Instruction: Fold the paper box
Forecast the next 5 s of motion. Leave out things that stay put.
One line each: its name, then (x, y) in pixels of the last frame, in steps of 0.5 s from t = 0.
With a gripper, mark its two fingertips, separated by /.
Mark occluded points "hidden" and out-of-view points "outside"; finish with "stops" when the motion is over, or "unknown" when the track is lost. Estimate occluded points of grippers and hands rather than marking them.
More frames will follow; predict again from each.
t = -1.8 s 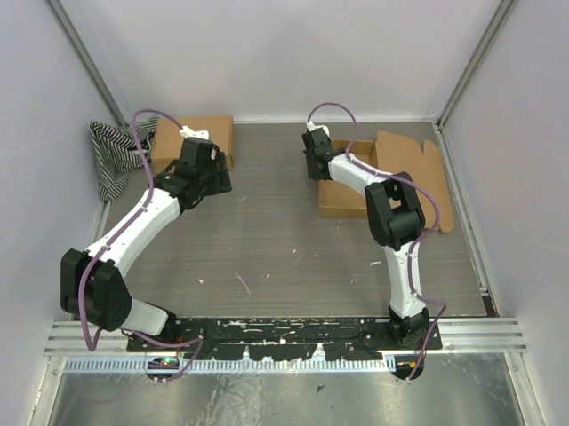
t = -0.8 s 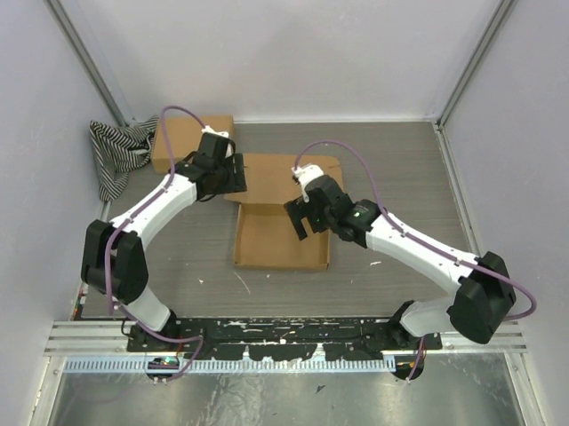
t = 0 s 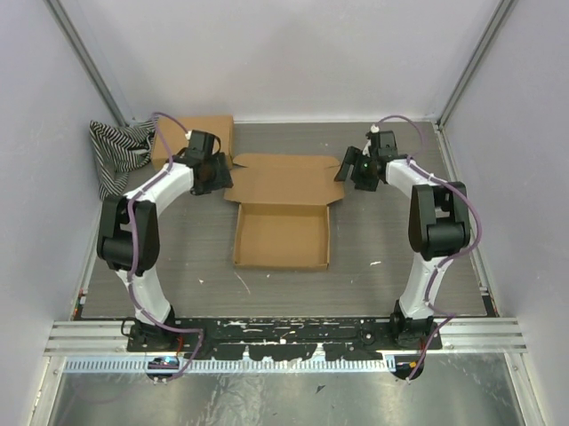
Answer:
brown cardboard box with lid: (284, 215) (284, 215) (287, 215) (290, 215) (293, 215) (294, 216) (295, 216) (290, 217) (290, 204) (291, 191) (296, 181)
robot's left gripper: (211, 191)/(229, 185) (223, 186)/(239, 181) (232, 183)/(241, 180) (249, 168)/(257, 166) (253, 174)/(262, 174) (262, 175)/(271, 175) (262, 177)/(268, 179) (251, 177)/(251, 177) (247, 164)/(247, 164) (248, 156)/(248, 156) (234, 149)/(254, 150)
robot's right gripper: (335, 180)/(354, 187) (329, 174)/(340, 178) (331, 177)/(341, 181) (329, 171)/(340, 173) (329, 177)/(340, 178) (324, 178)/(335, 177) (322, 181)/(334, 180) (332, 177)/(345, 177) (335, 168)/(348, 170) (335, 162)/(346, 163) (346, 152)/(346, 152)

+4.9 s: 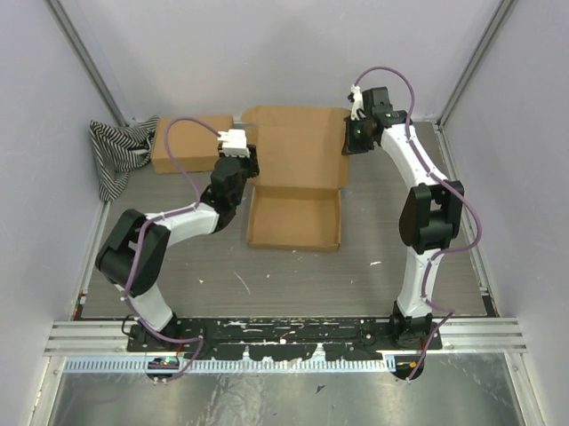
brown cardboard box with lid: (296, 182) (299, 177) (300, 174) (298, 175) (294, 179) (290, 181) (288, 177) (292, 162) (294, 165) (291, 175) (286, 186)
robot's left gripper: (239, 149)/(254, 150) (208, 114)/(233, 114) (224, 142)/(245, 146) (228, 143)/(248, 147) (244, 145)/(245, 146) (243, 147)/(243, 147) (244, 141)/(244, 141) (251, 133)/(251, 133) (253, 130)/(255, 130) (249, 148)/(255, 148) (240, 167)/(256, 168)
robot's right gripper: (345, 153)/(345, 153) (345, 150)/(345, 150) (344, 147)/(345, 147) (342, 147)/(342, 146) (337, 154)/(340, 153) (343, 139)/(350, 137) (340, 154)/(343, 153) (342, 142)/(342, 142) (341, 135)/(341, 135) (335, 150)/(336, 150) (334, 166)/(334, 166)

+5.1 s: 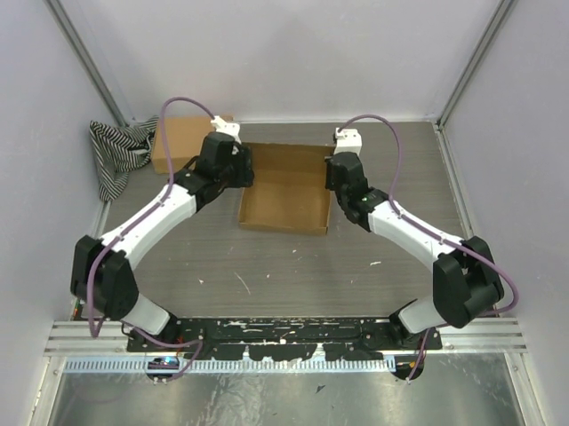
brown cardboard box with lid: (285, 188) (284, 199) (288, 201) (287, 200) (285, 200) (285, 200) (287, 199) (295, 194) stops
robot's left gripper: (237, 173)/(253, 174) (215, 183)/(234, 183) (219, 198)/(239, 197) (237, 208)/(256, 207) (249, 188)/(268, 189) (226, 191)/(247, 191) (242, 189)/(262, 189) (254, 177)/(273, 177) (233, 187)/(259, 187) (243, 203)/(268, 205) (246, 208)/(270, 211)
robot's right gripper: (333, 169)/(333, 169) (322, 205)/(332, 204) (320, 225)/(347, 219) (320, 194)/(338, 196) (316, 193)/(333, 194) (313, 186)/(333, 188) (315, 194)/(334, 196) (320, 196)/(339, 198) (340, 176)/(362, 180) (330, 212)/(353, 214) (326, 219)/(347, 220)

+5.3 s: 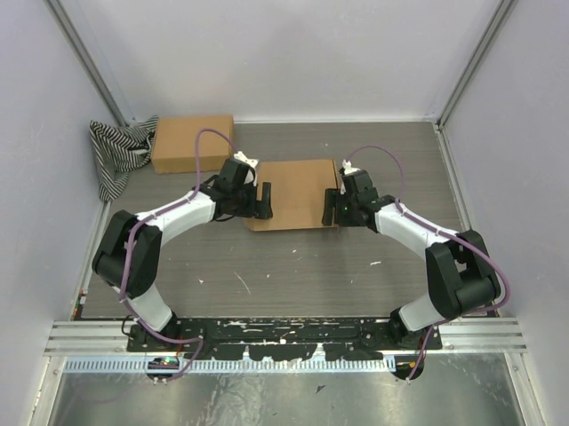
robot's left gripper: (248, 212)/(271, 215) (251, 213)/(274, 215) (254, 203)/(277, 204) (242, 217)/(268, 219) (233, 219)/(259, 220) (243, 230)/(267, 230) (249, 233)/(269, 233) (249, 229)/(269, 229) (251, 229)/(266, 228) (254, 230)/(267, 229) (257, 233)/(267, 231)

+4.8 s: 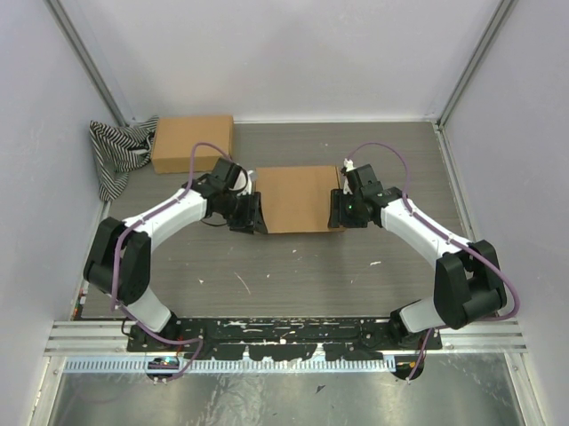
robot's left gripper: (255, 233)/(267, 232) (259, 234)/(268, 232) (259, 235)/(268, 232) (258, 235)/(267, 233) (252, 235)/(261, 233) (247, 224)/(264, 223) (255, 229)/(271, 229) (257, 233)/(269, 233) (254, 226)/(263, 223) (257, 220)/(263, 217) (258, 219)/(263, 216)
robot's right gripper: (329, 225)/(344, 226) (330, 224)/(347, 224) (331, 223)/(349, 224) (334, 225)/(348, 225) (338, 227)/(349, 227) (332, 220)/(355, 221) (327, 220)/(346, 221) (328, 224)/(342, 225) (328, 219)/(343, 220) (332, 219)/(346, 221) (335, 211)/(349, 213)

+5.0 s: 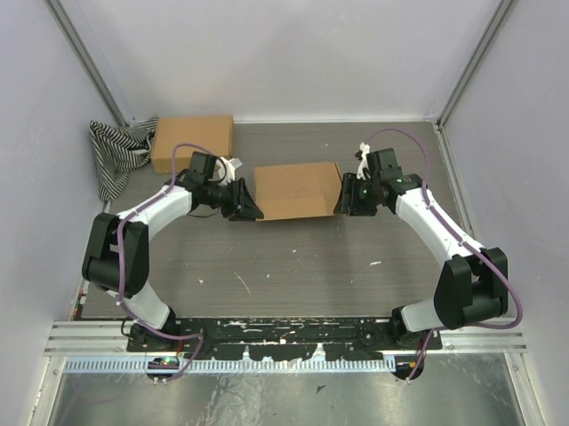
brown cardboard box with lid: (299, 193) (300, 194) (301, 185) (304, 182) (304, 184) (302, 184) (299, 180) (300, 177) (297, 178) stops
robot's left gripper: (258, 219)/(263, 216) (258, 221)/(263, 218) (260, 203)/(264, 200) (261, 204)/(265, 201) (260, 216)/(264, 212) (262, 218)/(265, 215) (264, 215)/(266, 212) (261, 199)/(266, 194) (245, 194)/(256, 188) (237, 197)/(254, 193) (243, 198)/(259, 196)
robot's right gripper: (335, 212)/(348, 213) (335, 220)/(349, 222) (335, 200)/(348, 202) (335, 216)/(348, 218) (336, 217)/(349, 219) (333, 209)/(345, 212) (332, 207)/(344, 209) (330, 200)/(342, 202) (333, 190)/(350, 193) (324, 199)/(344, 202) (317, 209)/(337, 210)

